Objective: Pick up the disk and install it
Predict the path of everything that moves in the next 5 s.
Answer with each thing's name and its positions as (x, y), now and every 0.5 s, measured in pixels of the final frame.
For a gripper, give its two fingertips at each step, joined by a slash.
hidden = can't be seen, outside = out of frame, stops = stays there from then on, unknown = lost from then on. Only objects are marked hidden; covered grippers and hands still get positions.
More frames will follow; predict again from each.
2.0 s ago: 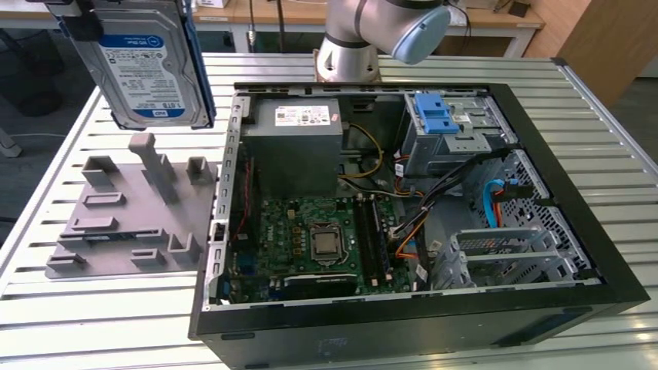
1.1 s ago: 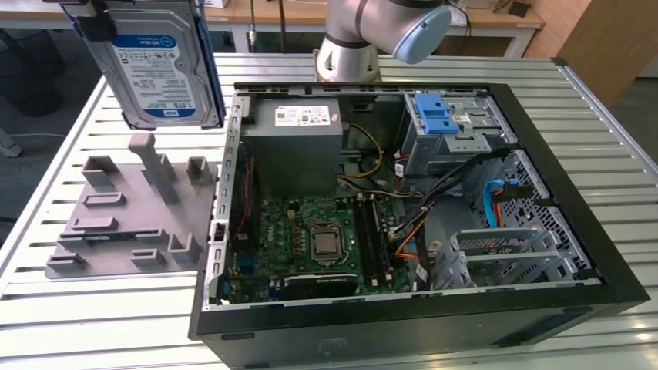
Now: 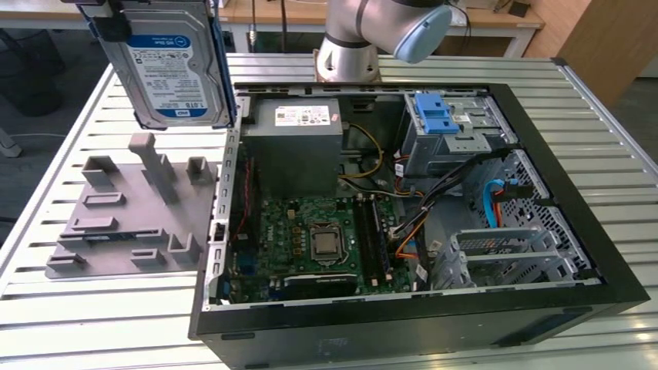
hard disk in blue caddy: (167, 63) (171, 63) (176, 63) (181, 63) (185, 63) (189, 63) (193, 63) (197, 63) (202, 63) (206, 63) (210, 63)
gripper: (133, 28)/(125, 42) (138, 28)/(130, 42) (143, 28)/(136, 42) (149, 28)/(141, 42) (154, 28)/(147, 42) (158, 28)/(151, 42) (162, 28)/(156, 42) (167, 28)/(161, 43) (171, 28)/(165, 43) (175, 28)/(169, 43) (180, 29)/(174, 43)

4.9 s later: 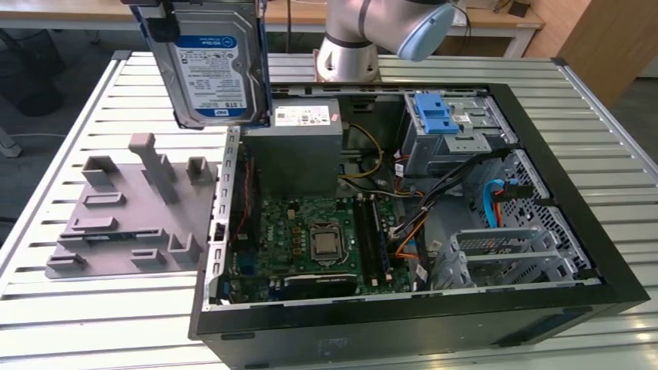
hard disk in blue caddy: (209, 63) (213, 63) (218, 63) (223, 63) (227, 63) (231, 63) (235, 63) (239, 63) (242, 63) (245, 63) (248, 63)
gripper: (179, 29)/(173, 43) (184, 29)/(179, 43) (189, 29)/(184, 43) (193, 29)/(189, 43) (198, 29)/(193, 43) (202, 29)/(198, 43) (206, 29)/(202, 43) (208, 29)/(204, 43) (212, 29)/(208, 43) (215, 29)/(211, 43) (218, 29)/(215, 43)

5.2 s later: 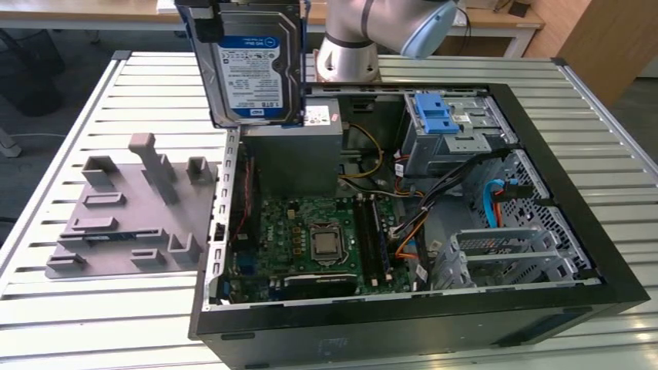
hard disk in blue caddy: (249, 63) (254, 63) (258, 63) (262, 63) (267, 63) (272, 63) (277, 63) (281, 63) (286, 63) (290, 63) (293, 63)
gripper: (220, 29)/(217, 43) (225, 29)/(222, 43) (229, 29)/(227, 43) (233, 29)/(230, 43) (238, 29)/(235, 43) (242, 29)/(240, 43) (247, 29)/(245, 43) (252, 29)/(250, 43) (256, 29)/(255, 43) (260, 29)/(259, 43) (264, 29)/(263, 43)

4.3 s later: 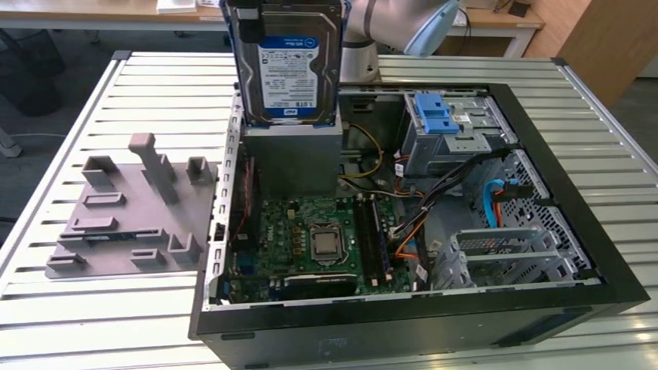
hard disk in blue caddy: (289, 63) (292, 63) (295, 63) (297, 63) (300, 63) (306, 63) (306, 67) (314, 69) (323, 71) (332, 72) (342, 72)
gripper: (259, 29)/(257, 43) (263, 29)/(261, 43) (268, 29)/(267, 43) (270, 29)/(269, 43) (271, 29)/(270, 43) (276, 30)/(275, 44) (277, 36)/(276, 50) (282, 40)/(281, 54) (293, 41)/(293, 55) (304, 41)/(304, 55) (314, 41)/(314, 55)

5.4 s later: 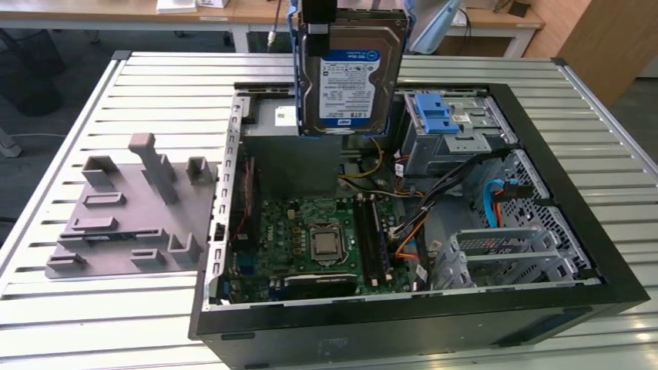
hard disk in blue caddy: (350, 73) (353, 75) (357, 77) (361, 79) (362, 79) (363, 79) (363, 79) (364, 79) (364, 80) (366, 86) (369, 92)
gripper: (319, 42)/(320, 56) (321, 45)/(322, 60) (327, 47)/(328, 62) (331, 48)/(333, 62) (332, 48)/(333, 62) (332, 48)/(334, 62) (333, 48)/(334, 62) (333, 48)/(335, 62) (333, 48)/(335, 63) (334, 54)/(336, 69) (336, 61)/(337, 77)

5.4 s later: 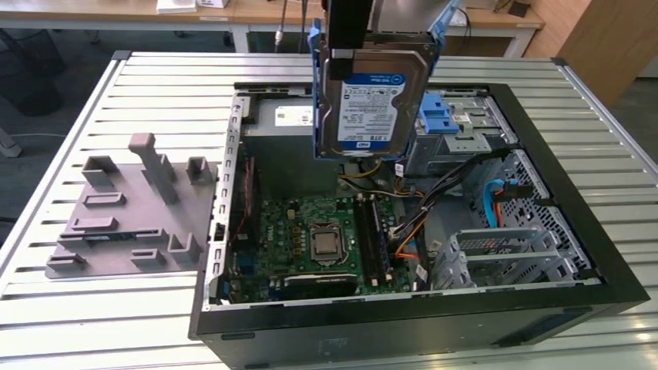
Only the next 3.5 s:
hard disk in blue caddy: (372, 97) (378, 100) (385, 104) (391, 108) (398, 112) (404, 114) (408, 115) (412, 115)
gripper: (342, 63)/(343, 79) (351, 64)/(353, 81) (352, 70)/(355, 87) (354, 77)/(356, 95) (362, 79)/(365, 97) (374, 80)/(378, 98) (381, 80)/(385, 98) (382, 80)/(386, 98)

